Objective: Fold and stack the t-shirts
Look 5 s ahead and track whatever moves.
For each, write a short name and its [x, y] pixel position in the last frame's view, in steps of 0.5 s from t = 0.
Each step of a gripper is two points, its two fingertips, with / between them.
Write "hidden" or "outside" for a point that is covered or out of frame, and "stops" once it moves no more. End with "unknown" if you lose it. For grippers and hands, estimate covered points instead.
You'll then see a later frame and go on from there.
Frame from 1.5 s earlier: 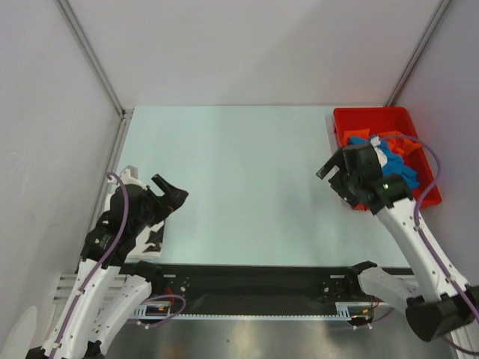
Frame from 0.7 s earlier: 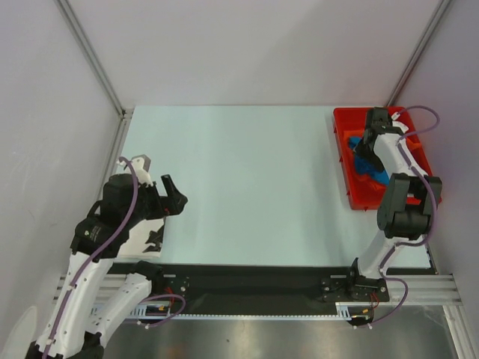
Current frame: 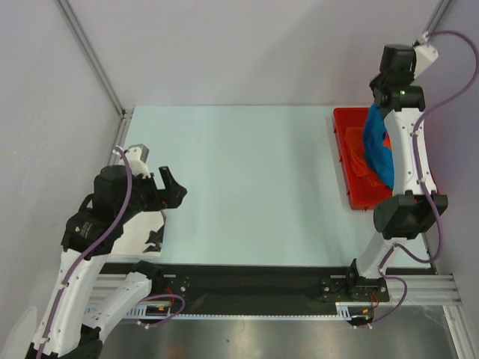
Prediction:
blue t-shirt: [382, 147] [328, 161] [274, 176] [263, 179] [262, 178] [260, 174] [272, 195] [256, 204] [268, 181] [266, 170] [266, 170]
robot's left gripper: [160, 191]/[185, 189] [159, 199]/[183, 195] [180, 210]/[201, 206] [220, 195]/[243, 195] [233, 196]/[241, 197] [222, 172]/[222, 172] [169, 161]/[169, 161] [164, 156]/[164, 156] [182, 137]/[182, 137] [183, 127]/[208, 122] [199, 185]/[220, 182]
robot's right gripper: [385, 85]/[385, 85] [280, 84]/[281, 85] [297, 195]/[318, 200] [303, 178]/[324, 184] [308, 180]/[316, 182] [318, 167]/[318, 167] [365, 160]/[365, 160] [352, 158]/[352, 158] [347, 118]/[347, 118] [317, 108]/[331, 113] [301, 207]/[320, 211]

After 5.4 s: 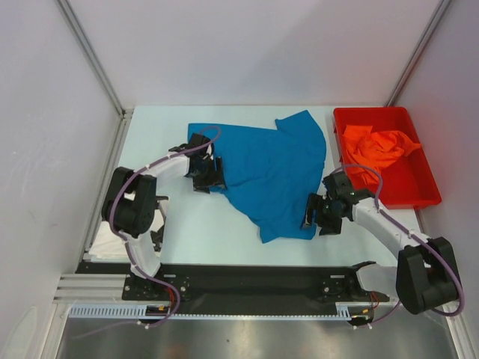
blue t-shirt: [266, 171] [265, 171] [262, 173] [259, 176] [259, 176] [259, 176] [260, 176] [261, 176] [262, 175] [260, 181] [259, 194]
robot's left gripper: [210, 191]/[226, 188] [215, 185]/[215, 185] [204, 165]/[210, 164] [192, 179]/[210, 178] [192, 206]/[200, 204] [198, 208]/[199, 208] [195, 199]/[195, 199] [193, 194]/[193, 194] [187, 184]/[187, 184] [177, 209]/[179, 208] [189, 231]/[200, 230]
robot's right gripper: [302, 227]/[319, 233] [307, 226]/[307, 226] [316, 186]/[316, 186] [313, 178]/[326, 184] [309, 211]/[323, 217] [320, 212]/[334, 219] [322, 214]/[334, 219] [327, 217]/[334, 219] [333, 180]/[333, 180] [359, 167]/[359, 167] [360, 166]/[360, 166]

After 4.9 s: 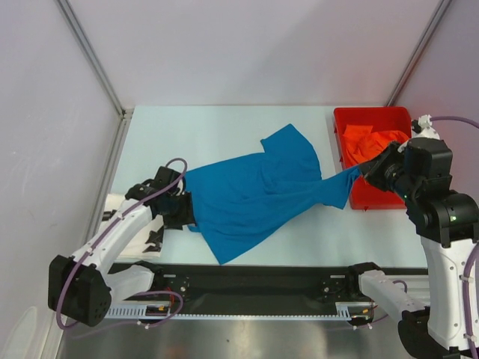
blue t-shirt: [259, 194] [257, 193] [257, 192] [262, 187] [264, 170] [258, 138] [252, 169] [255, 194] [259, 203] [259, 175] [269, 141]
robot's left gripper: [183, 228]/[195, 225] [212, 254]/[226, 257] [218, 260]/[228, 262] [220, 239]/[220, 239] [183, 155]/[183, 155] [163, 92]/[163, 92] [91, 115]/[91, 115] [137, 127]/[137, 127] [176, 132]/[176, 132] [188, 114]/[188, 114] [188, 106]/[188, 106]
robot's right gripper: [362, 165]/[362, 165] [356, 168]/[356, 168] [356, 173]/[356, 173] [355, 170]/[355, 170] [353, 135]/[353, 135] [359, 94]/[359, 94] [440, 126]/[440, 126] [420, 121]/[420, 121] [332, 117]/[332, 117] [321, 92]/[321, 92] [341, 75]/[341, 75]

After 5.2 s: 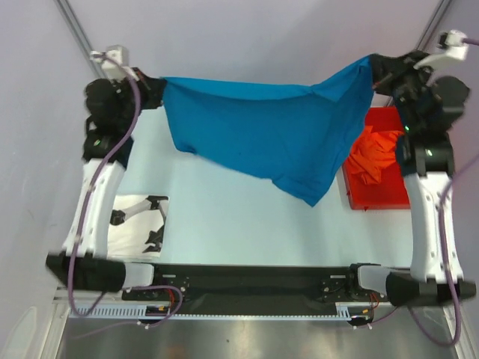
blue t-shirt: [273, 128] [268, 174] [263, 204] [259, 201] [259, 188] [259, 182] [259, 187] [259, 195] [259, 198] stops
robot's left gripper: [164, 79]/[164, 79] [87, 103]/[87, 103] [147, 105]/[147, 105] [183, 138]/[183, 138] [195, 120]/[195, 120] [193, 124]/[193, 124] [191, 137]/[191, 137] [182, 144]/[182, 144] [182, 148]/[182, 148] [183, 156]/[183, 156] [181, 160]/[181, 160]
robot's right gripper: [374, 55]/[374, 55] [462, 92]/[462, 92] [371, 72]/[371, 72] [320, 109]/[320, 109] [319, 102]/[319, 102] [319, 93]/[319, 93] [325, 117]/[325, 117] [334, 144]/[334, 144] [334, 161]/[334, 161] [335, 169]/[335, 169] [334, 176]/[334, 176]

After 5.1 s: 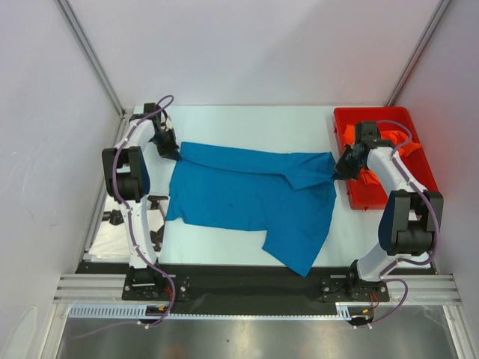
blue t-shirt: [259, 200] [259, 200] [259, 200] [259, 200] [259, 200] [259, 200] [259, 191] [258, 179] [258, 171] stops
robot's left gripper: [180, 160]/[180, 160] [169, 163]/[182, 158] [175, 138]/[185, 134] [182, 143]/[189, 140] [186, 142]/[187, 142] [187, 142]/[187, 142] [185, 141]/[185, 141] [182, 136]/[182, 136] [174, 132]/[181, 126] [164, 132]/[173, 127] [177, 148]/[183, 146]
robot's right gripper: [334, 178]/[334, 178] [329, 172]/[344, 179] [327, 152]/[333, 154] [328, 152]/[337, 155] [327, 154]/[337, 156] [327, 154]/[335, 156] [336, 155]/[336, 155] [333, 138]/[333, 138] [322, 111]/[330, 112] [313, 115]/[326, 118] [304, 135]/[314, 138]

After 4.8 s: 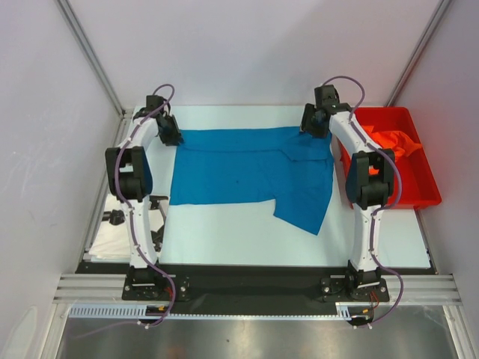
robot's left gripper: [179, 144]/[183, 142] [177, 152]/[181, 150] [176, 149]/[180, 147] [169, 153]/[178, 149] [175, 167]/[182, 165] [180, 194]/[186, 193] [180, 192]/[185, 191] [181, 189]/[186, 187] [182, 192]/[185, 191] [179, 208]/[183, 206] [178, 213]/[185, 211]
robot's right gripper: [302, 133]/[313, 136] [312, 143]/[322, 146] [312, 147]/[322, 150] [311, 150]/[323, 152] [312, 183]/[327, 186] [326, 207]/[334, 210] [326, 208]/[332, 211] [321, 213]/[324, 214] [335, 213]/[335, 213] [341, 213]/[341, 213] [340, 213]/[340, 213]

